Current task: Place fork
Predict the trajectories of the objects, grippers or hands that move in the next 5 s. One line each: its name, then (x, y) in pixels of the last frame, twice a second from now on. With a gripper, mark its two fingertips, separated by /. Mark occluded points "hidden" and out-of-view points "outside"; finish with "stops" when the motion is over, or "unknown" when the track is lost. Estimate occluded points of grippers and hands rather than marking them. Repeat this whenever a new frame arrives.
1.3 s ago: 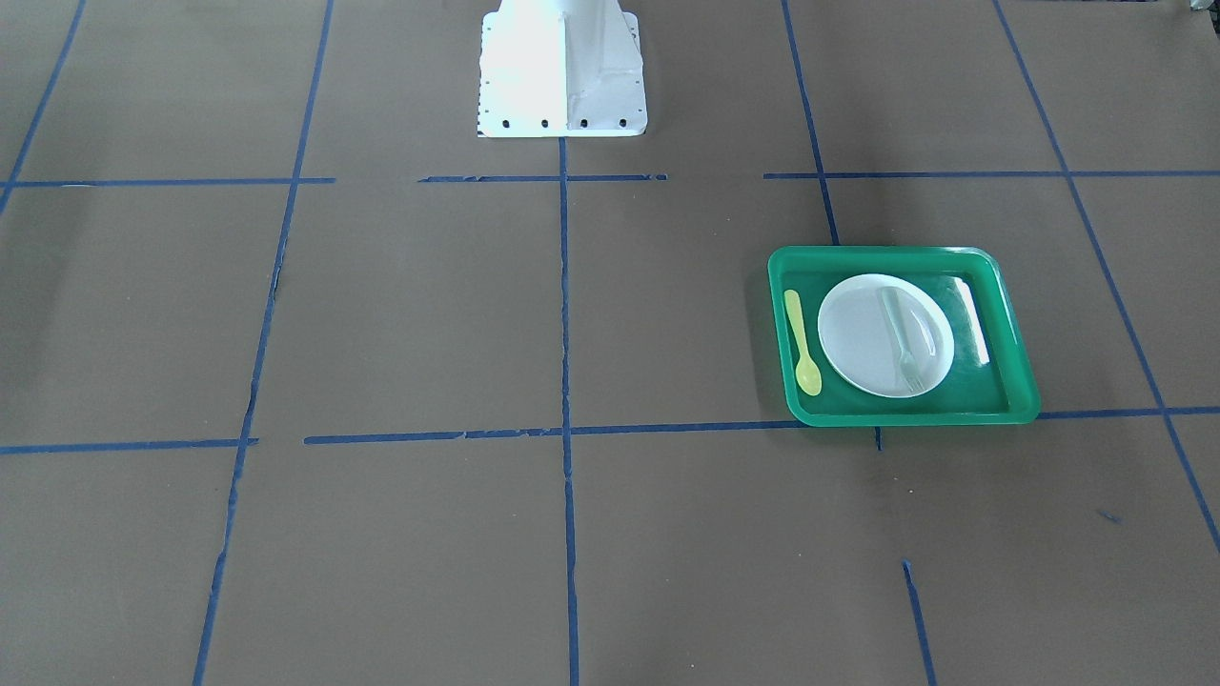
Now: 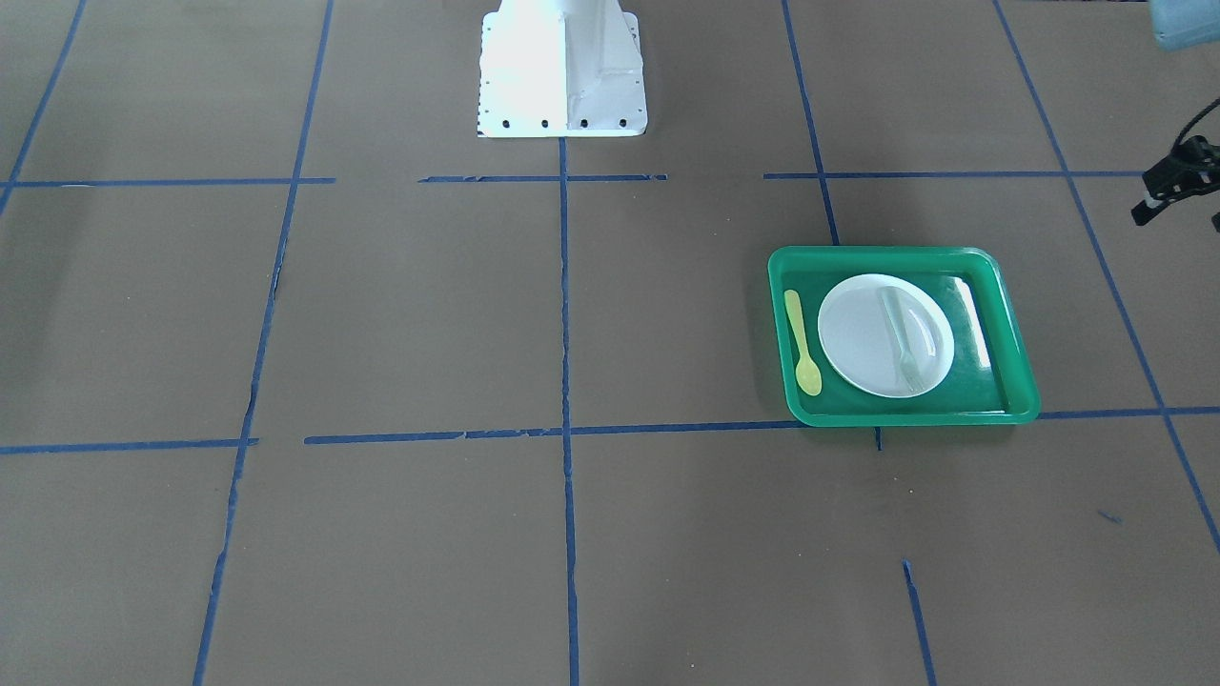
robot's left gripper: (1215, 229)/(1142, 220) (1063, 242)/(995, 236) (972, 295)/(907, 293) (942, 318)/(885, 316) (923, 327)/(871, 325) (917, 333)/(870, 332) (910, 335)/(874, 334) (904, 336)/(880, 335) (905, 336)/(882, 335) (900, 335)/(888, 334) (904, 314)/(891, 313)

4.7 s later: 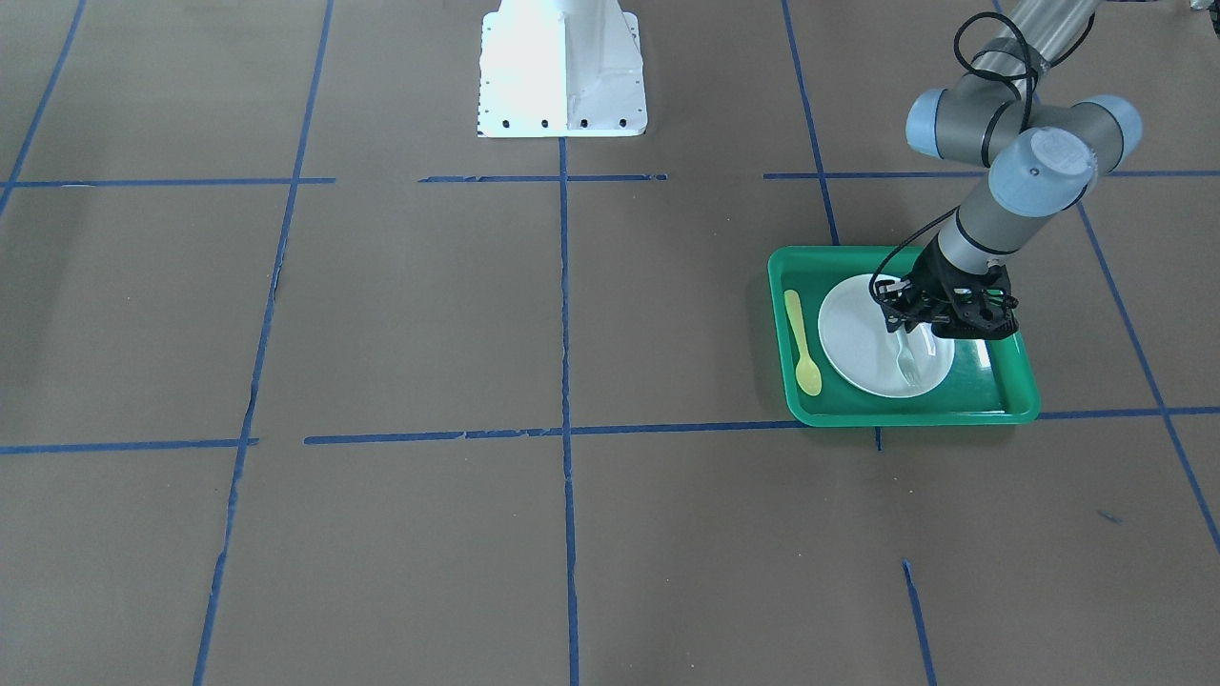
pale plastic fork: (902, 332) (926, 321) (950, 311) (964, 320) (978, 329) (984, 334) (979, 335) stops
robot's left gripper: (900, 332)/(888, 331) (908, 309)/(896, 308) (955, 306)/(943, 304) (988, 314)/(975, 313) (986, 330)/(974, 329) (984, 332)/(969, 332) (996, 329)/(955, 326) (1061, 332)/(990, 323) outside/(1138, 311) outside outside

